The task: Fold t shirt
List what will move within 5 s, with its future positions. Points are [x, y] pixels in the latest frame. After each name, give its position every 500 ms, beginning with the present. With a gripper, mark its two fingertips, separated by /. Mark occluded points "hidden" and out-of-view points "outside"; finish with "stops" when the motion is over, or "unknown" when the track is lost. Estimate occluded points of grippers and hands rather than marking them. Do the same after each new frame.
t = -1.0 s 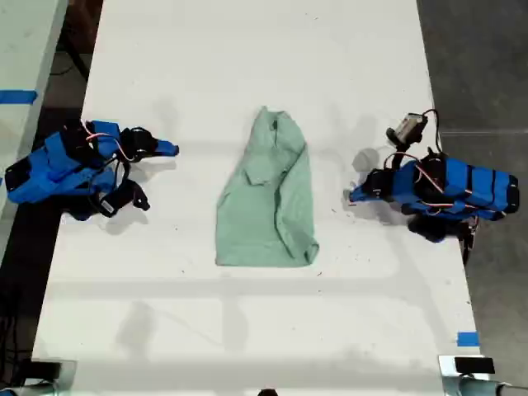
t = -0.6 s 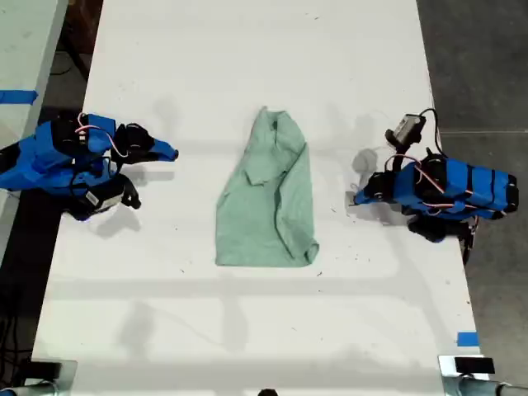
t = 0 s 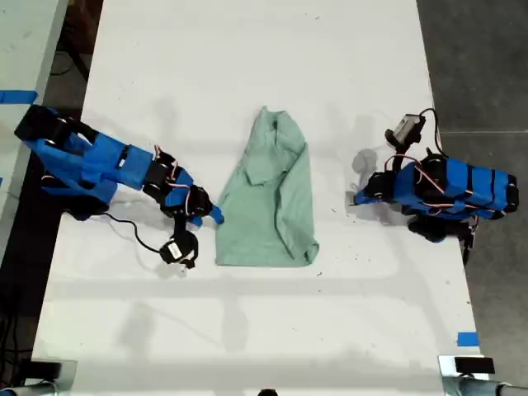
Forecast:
robot's left gripper: [206, 224]/[218, 223] [219, 230]/[227, 230] [229, 221]/[230, 221] [266, 225]/[266, 225] [283, 229]/[293, 231] [268, 194]/[268, 194] [190, 162]/[190, 162] [189, 171]/[189, 171] stops

